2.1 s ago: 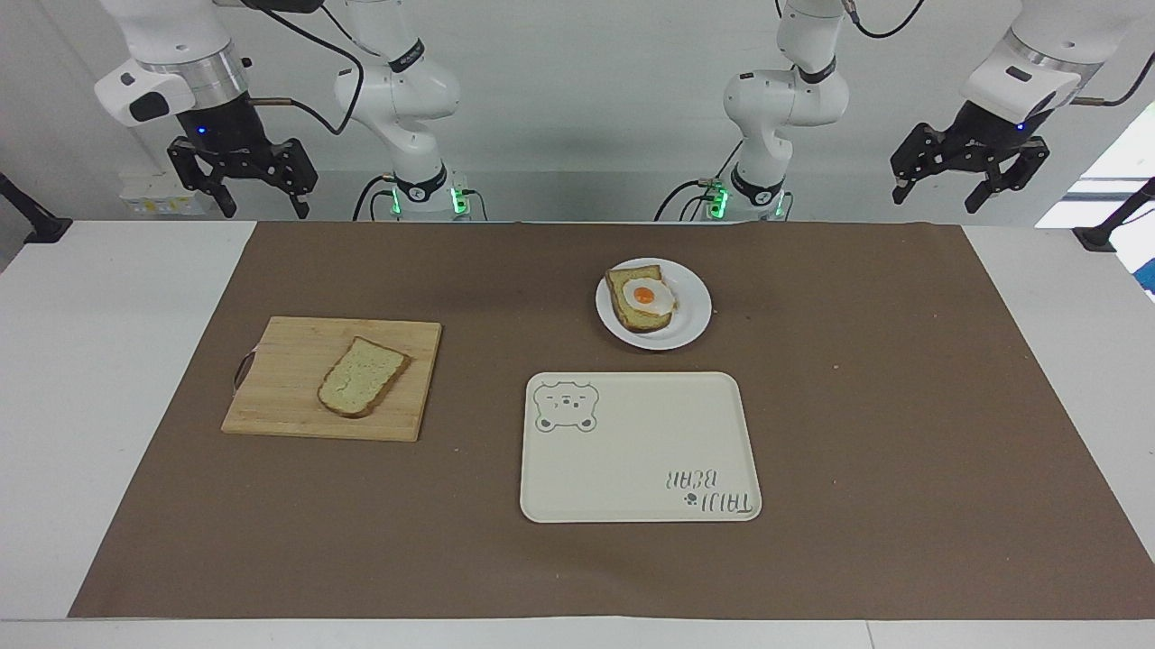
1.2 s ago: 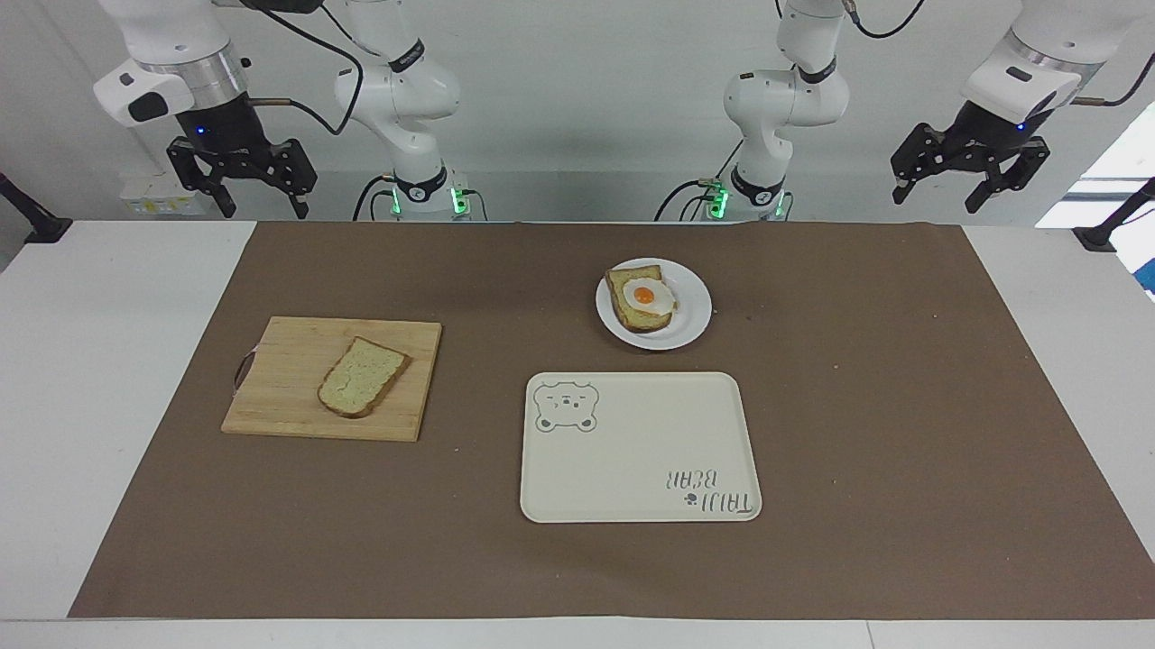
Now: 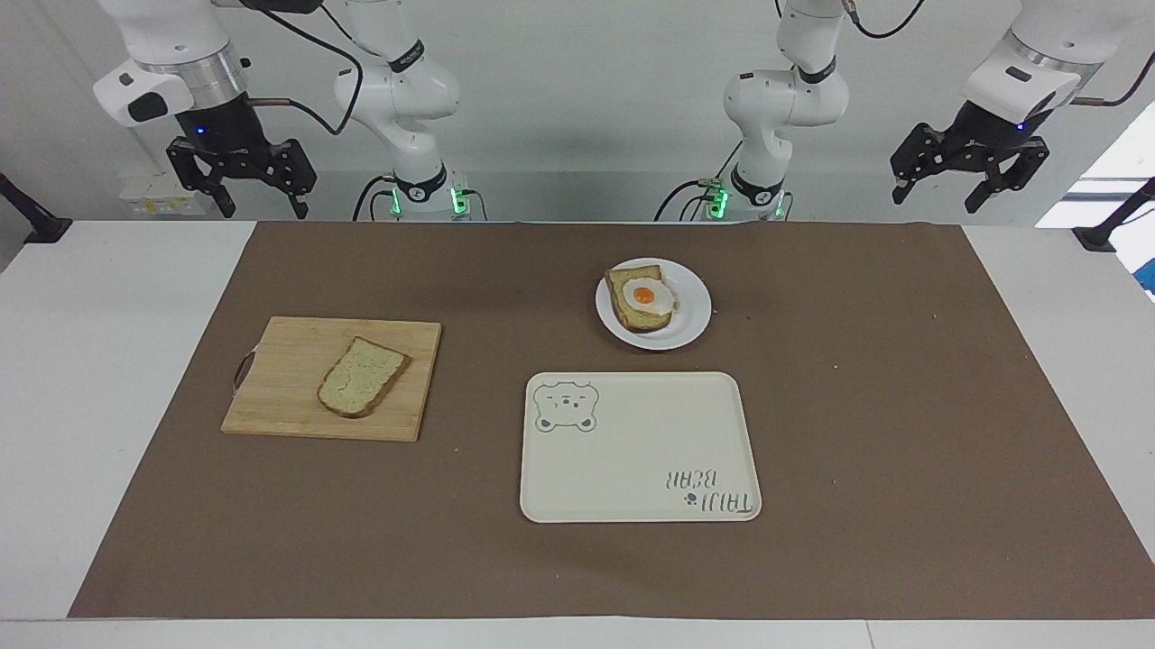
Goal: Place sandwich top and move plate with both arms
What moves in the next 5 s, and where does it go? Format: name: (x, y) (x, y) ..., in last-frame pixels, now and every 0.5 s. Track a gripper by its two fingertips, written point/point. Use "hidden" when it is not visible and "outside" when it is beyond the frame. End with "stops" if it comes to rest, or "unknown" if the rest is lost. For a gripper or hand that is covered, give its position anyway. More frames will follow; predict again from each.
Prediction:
plain bread slice: (363, 377) (363, 377) (363, 377) (363, 377) (363, 377) (363, 377) (363, 377) (361, 377) (362, 375) (388, 356) (430, 335)
robot's right gripper: (232, 212)/(300, 214) (234, 213)/(302, 214) (241, 251)/(308, 252) (277, 348)/(336, 347) (294, 376)/(343, 378) (310, 365)/(352, 369) (315, 363)/(356, 368) (332, 369)/(352, 371) (338, 372)/(343, 371) (349, 359)/(354, 358) (397, 338)/(402, 336)

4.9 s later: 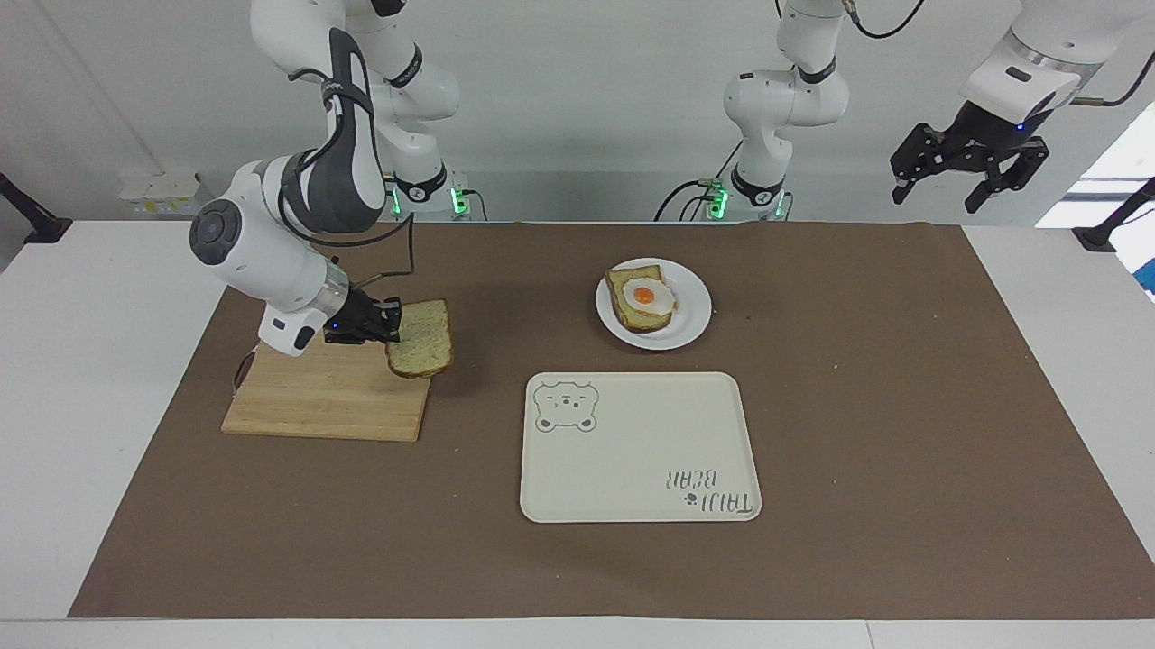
plain bread slice: (419, 337) (485, 322) (574, 297) (643, 283) (657, 289) stops
robot's left gripper: (900, 199)/(968, 206) (900, 199)/(968, 206) (900, 199)/(968, 206) (900, 199)/(968, 206) (900, 199)/(968, 206) (900, 199)/(968, 206) (899, 198)/(967, 206) (886, 194)/(952, 203) (822, 229)/(875, 242) (751, 270)/(794, 283) (720, 277)/(754, 296)
robot's right gripper: (390, 340)/(395, 338) (452, 327)/(456, 325) (546, 297)/(550, 295) (616, 281)/(620, 280) (631, 286)/(636, 285) (632, 288)/(636, 287) (599, 311)/(636, 304) (530, 333)/(583, 327) (483, 313)/(541, 311) (447, 276)/(510, 277) (401, 242)/(466, 249)

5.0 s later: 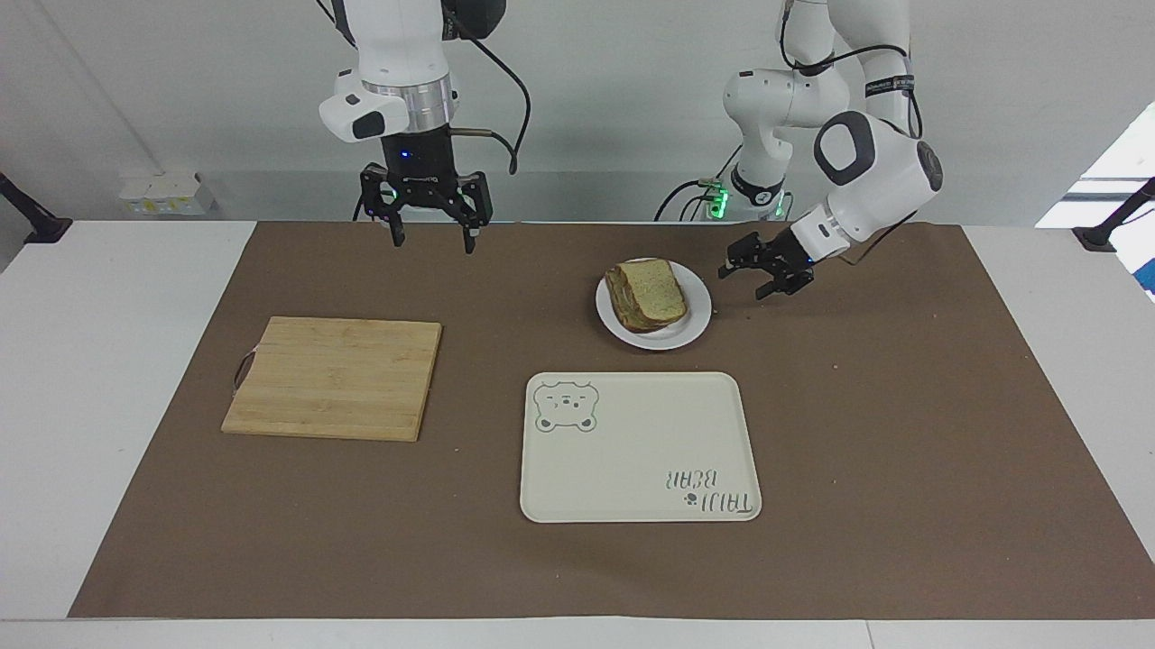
plain bread slice: (653, 290) (653, 290) (653, 290) (653, 290) (653, 290) (652, 290) (648, 288) (644, 285) (651, 297) (684, 313) (698, 339)
white round plate: (653, 303) (653, 303) (653, 303) (653, 303) (653, 303) (652, 303) (650, 303) (646, 299) (653, 312) (687, 330) (702, 357)
bread slice with fried egg: (641, 299) (641, 299) (641, 299) (641, 299) (641, 299) (639, 299) (635, 299) (632, 296) (639, 308) (670, 325) (683, 351)
robot's left gripper: (721, 276)/(755, 296) (705, 278)/(731, 298) (699, 278)/(721, 297) (696, 279)/(714, 295) (694, 280)/(710, 294) (685, 285)/(696, 295) (686, 289)/(691, 293) (687, 288)/(688, 289) (695, 298)/(696, 299) (728, 314)/(728, 315) (751, 340)/(752, 341)
robot's right gripper: (402, 243)/(468, 249) (338, 215)/(399, 227) (267, 207)/(325, 221) (229, 203)/(291, 212) (269, 218)/(332, 222) (257, 215)/(320, 218) stops

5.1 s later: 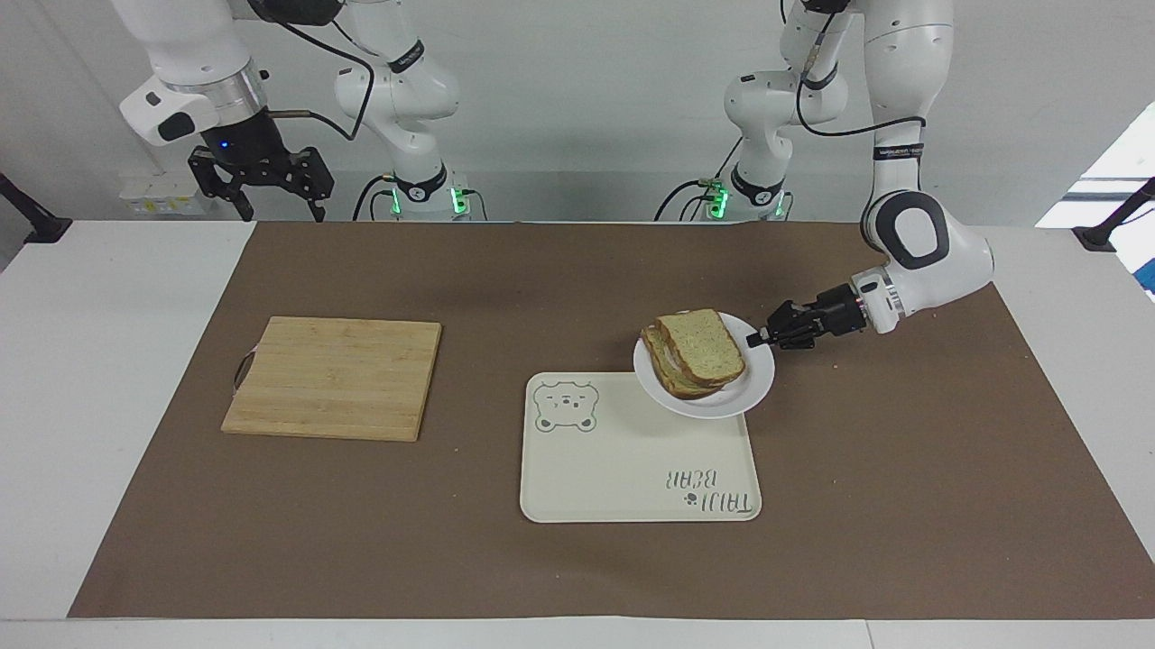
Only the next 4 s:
plain bread slice: (700, 346) (696, 383) (674, 415) (654, 415) (637, 415) stops
white round plate: (704, 364) (700, 403) (680, 434) (659, 434) (640, 433) stops
bread slice with fried egg: (684, 359) (680, 397) (658, 429) (639, 429) (622, 429) stops
robot's left gripper: (749, 345)/(750, 346) (747, 379)/(748, 380) (726, 406)/(727, 407) (689, 406)/(690, 407) (686, 406)/(688, 408) (687, 400)/(702, 407) (754, 375)/(796, 396) (883, 306)/(946, 325) (936, 216)/(1007, 230)

